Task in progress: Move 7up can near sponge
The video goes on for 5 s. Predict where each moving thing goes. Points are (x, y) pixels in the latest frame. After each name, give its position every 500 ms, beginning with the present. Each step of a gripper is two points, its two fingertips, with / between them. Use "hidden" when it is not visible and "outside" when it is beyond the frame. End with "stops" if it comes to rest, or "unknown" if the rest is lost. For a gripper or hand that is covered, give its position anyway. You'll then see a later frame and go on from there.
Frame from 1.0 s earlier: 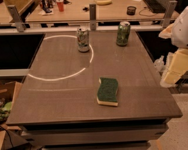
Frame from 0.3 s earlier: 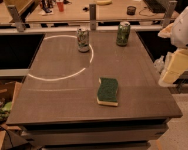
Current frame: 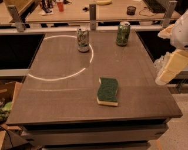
robot gripper with yellow fingers: (158, 82)/(159, 35) (150, 80)/(156, 38) (142, 77)/(153, 43) (136, 78)/(149, 44) (134, 75)/(152, 44) (131, 73)/(154, 45) (128, 73)/(151, 45) (114, 69)/(136, 44) (101, 63)/(123, 41) (90, 61)/(112, 39) (82, 57)/(103, 37)

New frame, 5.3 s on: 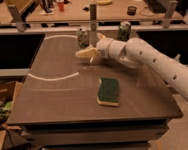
7up can: (83, 40) (83, 40) (83, 40) (84, 39) (88, 37) (99, 37) (110, 37) (119, 43) (126, 49) (126, 57) (126, 65)
robot gripper with yellow fingers: (77, 54)/(98, 35) (73, 51)/(94, 34) (73, 47)/(90, 33) (76, 43)/(84, 35) (81, 40)/(88, 33) (92, 41)/(98, 33) (103, 42)/(109, 33) (112, 48)/(118, 39) (117, 54)/(123, 44) (118, 63)/(123, 52) (118, 71)/(123, 59)

